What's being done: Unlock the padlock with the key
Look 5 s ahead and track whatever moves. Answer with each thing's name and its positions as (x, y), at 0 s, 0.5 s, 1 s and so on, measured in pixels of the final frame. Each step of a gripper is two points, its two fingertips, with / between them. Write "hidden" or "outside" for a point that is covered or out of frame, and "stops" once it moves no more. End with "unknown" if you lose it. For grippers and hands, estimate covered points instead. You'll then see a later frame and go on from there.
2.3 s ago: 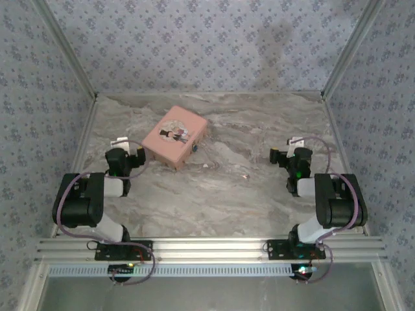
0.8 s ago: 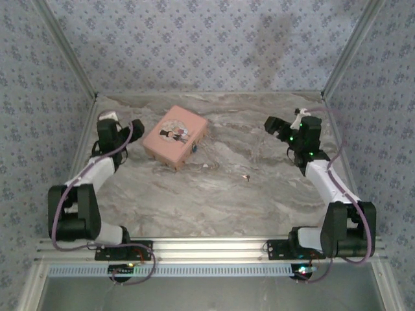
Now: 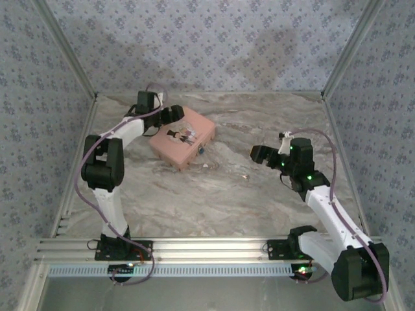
pink tin box: (182, 139) (200, 144) (200, 144) (201, 145) (203, 151) (204, 156) stops
small blue padlock: (201, 150) (209, 163) (209, 163) (209, 164) (206, 171) (203, 178) stops
robot's left gripper: (170, 119)/(183, 113) (197, 125)/(209, 124) (176, 131)/(192, 130) (167, 156)/(183, 151) (170, 154)/(185, 149) (174, 156)/(190, 151) (171, 153)/(188, 149) (179, 165)/(196, 165) (185, 174)/(202, 175) (181, 179)/(199, 180) (177, 181)/(195, 181)
robot's right gripper: (252, 149)/(269, 153) (245, 148)/(261, 152) (232, 132)/(247, 136) (216, 130)/(227, 132) (218, 152)/(230, 153) (223, 157)/(237, 158) (244, 153)/(258, 154) (253, 168)/(265, 171) (247, 174)/(256, 178) (244, 172)/(251, 175) (245, 174)/(249, 176)

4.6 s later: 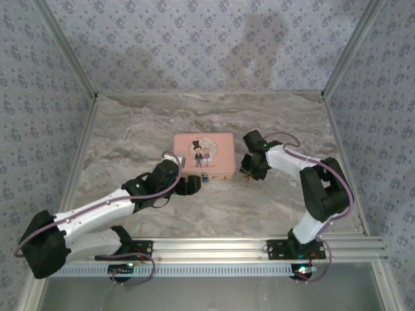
small metal keys on a ring: (246, 177) (244, 177) (245, 174) (250, 161) (255, 148) (253, 148) (253, 148) (251, 146) (248, 146) (244, 158) (243, 161)
robot's left gripper: (180, 180)/(198, 180) (176, 181)/(194, 181) (173, 182)/(191, 181) (179, 174)/(197, 174) (213, 147)/(225, 148) (241, 144)/(248, 145) (246, 146)/(250, 147) (249, 147)/(249, 147) (244, 150)/(244, 150) (238, 164)/(238, 164) (239, 166)/(239, 166)
robot's right gripper: (244, 172)/(250, 176) (245, 175)/(248, 176) (247, 174)/(247, 174) (253, 159)/(254, 159) (256, 139)/(256, 139) (254, 139)/(255, 139) (254, 139)/(254, 139) (254, 139)/(254, 139) (264, 141)/(272, 147) (253, 147)/(255, 148) (242, 157)/(245, 157)

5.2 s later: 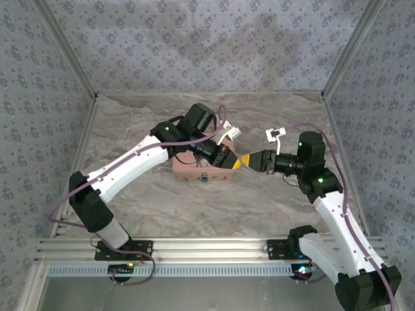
small metal keys on a ring: (243, 162) (244, 160) (246, 158) (247, 155) (244, 152) (241, 149) (238, 146) (239, 142) (235, 143) (220, 142) (217, 146)
robot's left gripper: (239, 166)/(239, 166) (239, 164)/(239, 164) (237, 164)/(237, 164) (222, 147)/(230, 147) (227, 144)/(233, 136) (237, 143)/(241, 136) (239, 140)/(242, 135) (240, 138)/(240, 137) (235, 137)/(235, 137) (222, 136)/(222, 136) (218, 138)/(218, 138)
robot's right gripper: (242, 158)/(244, 158) (242, 162)/(243, 161) (242, 163)/(243, 163) (249, 154)/(249, 154) (247, 145)/(248, 145) (243, 141)/(243, 140) (240, 143)/(241, 143) (238, 144)/(238, 144) (235, 152)/(242, 146) (239, 155)/(264, 143) (241, 144)/(248, 147)

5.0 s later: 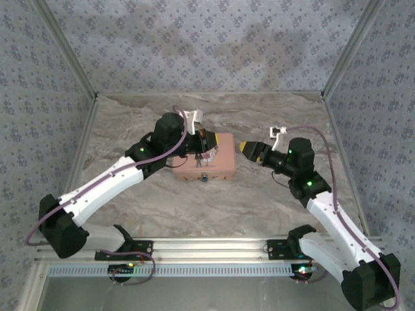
small metal keys on a ring: (217, 146) (225, 147) (229, 147) (228, 146) (228, 147) (228, 147) (228, 148) (228, 147) (228, 146) (236, 147) (243, 148)
robot's left gripper: (218, 138)/(218, 138) (229, 137)/(229, 137) (231, 134)/(231, 134) (231, 134)/(231, 134) (231, 134)/(231, 134) (229, 135)/(229, 135) (229, 135)/(229, 135) (230, 135)/(230, 135) (229, 134)/(229, 134) (215, 135)/(226, 135) (190, 163)/(205, 162)
robot's right gripper: (241, 144)/(248, 147) (234, 141)/(236, 142) (230, 144)/(230, 144) (229, 145)/(230, 144) (229, 144)/(229, 144) (230, 144)/(231, 144) (229, 145)/(230, 144) (228, 145)/(228, 145) (229, 144)/(229, 144) (232, 145)/(232, 145) (246, 148)/(247, 148)

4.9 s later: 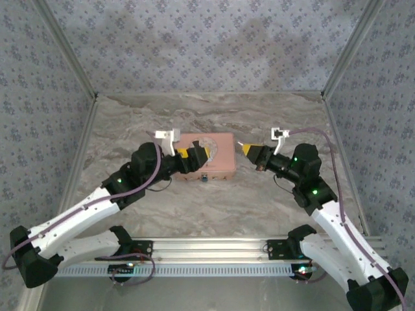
pink tin box: (204, 156) (204, 156) (206, 153) (206, 151) (206, 150) (207, 148) (207, 146) (207, 146) (203, 145) stops
small blue padlock: (204, 178) (204, 178) hidden hidden (203, 172) (208, 170) (207, 167) (207, 168) (202, 166) (199, 165) hidden
robot's left gripper: (193, 151)/(207, 150) (185, 181)/(202, 178) (187, 171)/(204, 169) (190, 170)/(208, 169) (195, 174)/(212, 176) (207, 171)/(221, 177) (208, 168)/(218, 172) (211, 170)/(219, 174) (206, 168)/(213, 170) (199, 168)/(205, 168) (201, 168)/(205, 168)
robot's right gripper: (244, 147)/(244, 147) (248, 153)/(249, 153) (247, 156)/(248, 156) (249, 144)/(249, 144) (245, 122)/(246, 122) (242, 125)/(242, 125) (241, 125)/(242, 125) (240, 125)/(240, 125) (237, 126)/(238, 126) stops

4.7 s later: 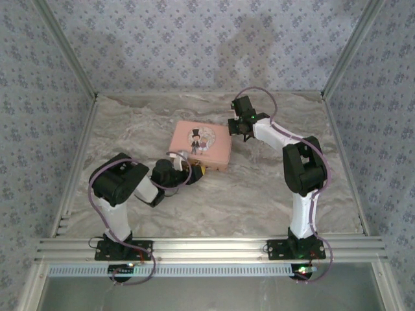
pink tin box: (201, 145) (200, 145) (200, 144) (200, 144) (202, 144) (207, 143) (210, 142) (208, 141) stops
small blue padlock: (198, 165) hidden hidden hidden hidden hidden (208, 164) (209, 162) stops
small metal keys on a ring: hidden hidden hidden hidden hidden hidden (237, 159) (238, 156) (239, 153) (236, 161) (222, 167)
robot's left gripper: (199, 169)/(204, 169) (201, 167)/(205, 167) (200, 167)/(204, 166) (200, 165)/(201, 165) (201, 167)/(201, 166) (202, 167)/(203, 167) (208, 161)/(209, 161) (209, 158)/(209, 158) stops
robot's right gripper: (236, 126)/(236, 126) (236, 126)/(236, 126) (236, 127)/(236, 127) (236, 128)/(236, 128) (238, 130)/(238, 130) (244, 138)/(245, 138) (240, 160)/(240, 160) (242, 149)/(242, 149) (243, 154)/(243, 154) (238, 163)/(238, 163) (225, 168)/(225, 168)

